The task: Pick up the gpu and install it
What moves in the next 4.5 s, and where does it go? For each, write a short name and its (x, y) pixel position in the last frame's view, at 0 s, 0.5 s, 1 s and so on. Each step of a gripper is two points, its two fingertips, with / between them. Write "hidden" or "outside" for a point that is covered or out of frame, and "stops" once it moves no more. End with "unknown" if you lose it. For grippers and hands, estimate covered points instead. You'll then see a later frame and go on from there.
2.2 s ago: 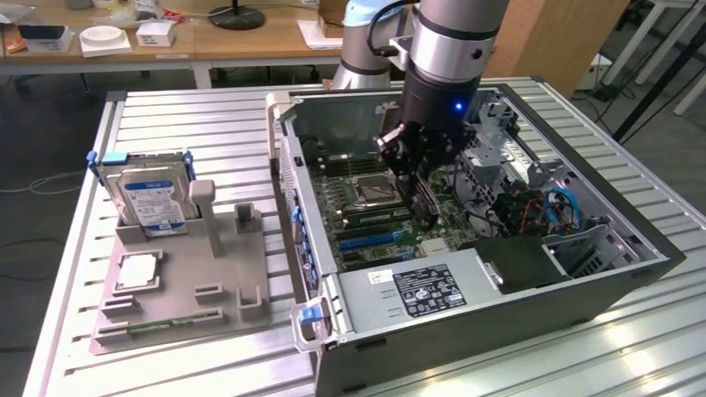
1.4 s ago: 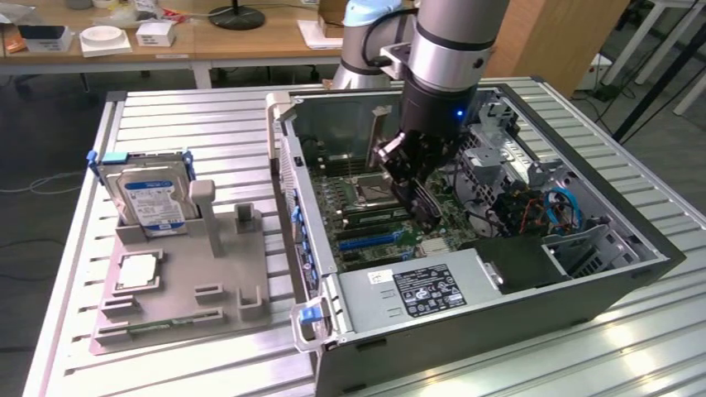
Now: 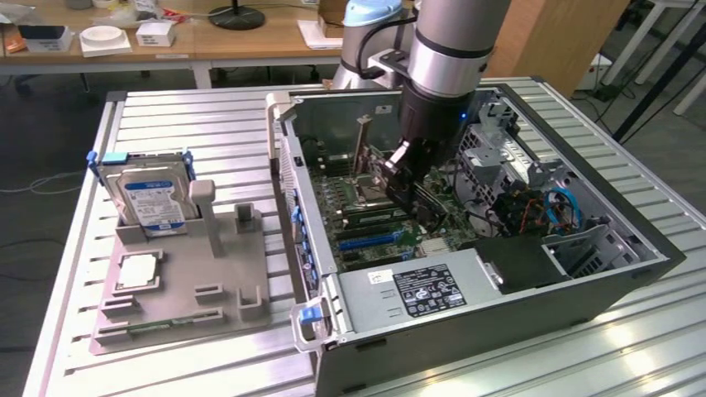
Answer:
gripper: (410, 192)/(403, 198) (408, 193)/(402, 199) (407, 194)/(401, 201) (405, 195)/(400, 202) (404, 198)/(400, 205) stops

